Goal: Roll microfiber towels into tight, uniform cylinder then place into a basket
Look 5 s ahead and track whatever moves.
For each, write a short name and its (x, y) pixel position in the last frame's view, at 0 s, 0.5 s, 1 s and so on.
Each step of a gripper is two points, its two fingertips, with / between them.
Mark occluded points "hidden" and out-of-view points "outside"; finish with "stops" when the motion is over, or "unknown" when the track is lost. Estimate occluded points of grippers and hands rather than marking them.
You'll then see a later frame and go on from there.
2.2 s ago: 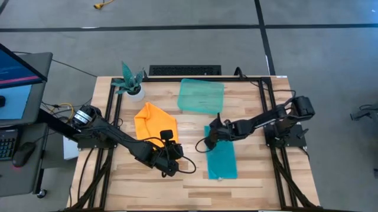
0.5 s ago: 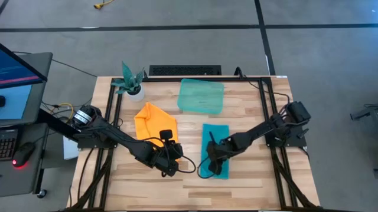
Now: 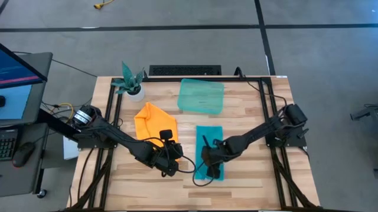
robot's left gripper: (181, 144)/(181, 147) (181, 149)/(182, 152) (186, 149)/(187, 158) (198, 163)/(196, 171) (201, 174)/(197, 181) (202, 174)/(199, 181) (201, 170)/(197, 176) (200, 169)/(198, 173) stops
robot's right gripper: (208, 164)/(209, 160) (222, 166)/(222, 161) (232, 162)/(233, 157) (236, 161)/(237, 156) (231, 161)/(233, 155) (230, 161)/(232, 154) (230, 160)/(232, 153) (229, 163)/(230, 156) (224, 179)/(223, 172) (222, 183)/(221, 176) (220, 186)/(219, 177)

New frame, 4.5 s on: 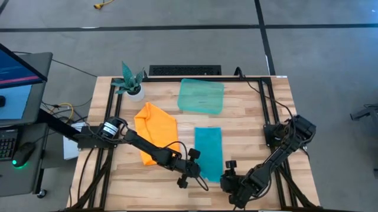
teal microfiber towel: (209, 154) (209, 154) (209, 154) (209, 155) (210, 155) (207, 157) (202, 162) (200, 159) (200, 152) stops
robot's left gripper: (199, 171)/(199, 172) (199, 171)/(199, 172) (199, 171)/(199, 172) (199, 171)/(199, 171) (198, 171)/(198, 171) (194, 173)/(193, 173) (189, 179)/(189, 179) (188, 163)/(188, 164) (189, 148)/(189, 148) (191, 147)/(191, 147) (192, 148)/(191, 151)
robot's right gripper: (221, 183)/(221, 176) (220, 186)/(219, 177) (221, 185)/(220, 175) (219, 183)/(218, 174) (218, 180)/(218, 180) (217, 184)/(217, 184) (215, 190)/(215, 189) (213, 173)/(213, 173) (214, 156)/(214, 155) (215, 152)/(216, 151) (215, 152)/(216, 151)

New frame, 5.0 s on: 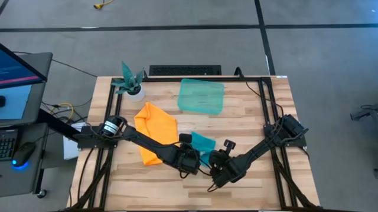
robot's left gripper: (192, 148)/(191, 151) (190, 153)/(189, 159) stops
robot's right gripper: (215, 152)/(216, 151) (216, 151)/(216, 150) (217, 149)/(217, 148) (216, 149)/(217, 147) (220, 143)/(222, 138) (222, 135)/(225, 130) (218, 148)/(219, 143) (209, 150)/(210, 146) (205, 151)/(205, 147) (206, 154)/(206, 151) (208, 156)/(208, 153)

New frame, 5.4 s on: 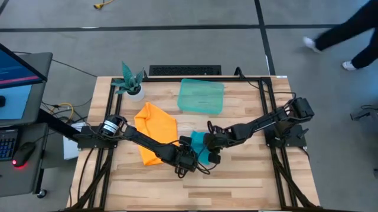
robot's left gripper: (189, 153)/(188, 158) (189, 153)/(188, 158) (189, 153)/(188, 158) (189, 153)/(188, 158) (189, 157)/(189, 162) (194, 164)/(194, 170) (184, 161)/(184, 166) (166, 149)/(166, 153) (161, 143)/(162, 148) (181, 153)/(181, 159) (185, 154)/(185, 161)
robot's right gripper: (206, 148)/(206, 145) (208, 129)/(210, 126) (220, 135)/(221, 132) (223, 145)/(224, 142) (229, 151)/(230, 147) (226, 159)/(226, 155) (221, 158)/(221, 154) (215, 162)/(215, 158) (221, 174)/(220, 170) (219, 174)/(218, 170) (213, 169)/(213, 165)

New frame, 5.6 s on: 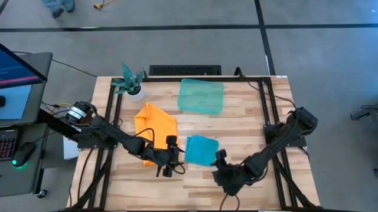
teal microfiber towel: (201, 150) (201, 150) (201, 150) (201, 150) (201, 150) (200, 153) (198, 157) (196, 161) (194, 160) (193, 157) (193, 154)
robot's left gripper: (186, 153)/(185, 163) (185, 153)/(184, 163) (189, 156)/(187, 166) (192, 156)/(190, 165) (190, 153)/(189, 162) (189, 156)/(189, 163) (187, 163)/(187, 164) (186, 170)/(186, 171) (184, 172)/(184, 173) (185, 172)/(185, 172) (186, 170)/(186, 170)
robot's right gripper: (212, 172)/(210, 164) (209, 170)/(207, 161) (211, 168)/(209, 160) (211, 168)/(210, 159) (211, 166)/(210, 158) (210, 165)/(209, 162) (209, 167)/(209, 166) (207, 171)/(207, 170) (205, 166)/(205, 165) (204, 157)/(204, 156) (204, 152)/(204, 151)

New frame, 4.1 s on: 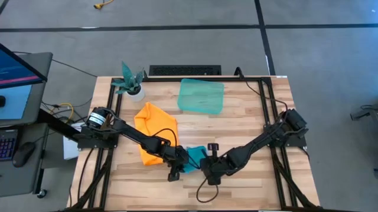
teal microfiber towel: (194, 159) (193, 157) (194, 153) (193, 152) (193, 151) (193, 151) stops
robot's left gripper: (184, 172)/(184, 173) (185, 171)/(185, 172) (186, 168)/(186, 169) (187, 164)/(187, 168) (187, 164)/(186, 169) (188, 172)/(186, 178) (192, 165)/(191, 170) (189, 159)/(189, 164) stops
robot's right gripper: (204, 163)/(204, 163) (204, 156)/(204, 155) (204, 151)/(204, 150) (204, 149)/(204, 149) (206, 149)/(207, 149) (206, 150)/(207, 149) (206, 150)/(207, 149) (207, 151)/(207, 150) (207, 152)/(208, 150) (210, 152)/(211, 148) (217, 156)/(218, 151)

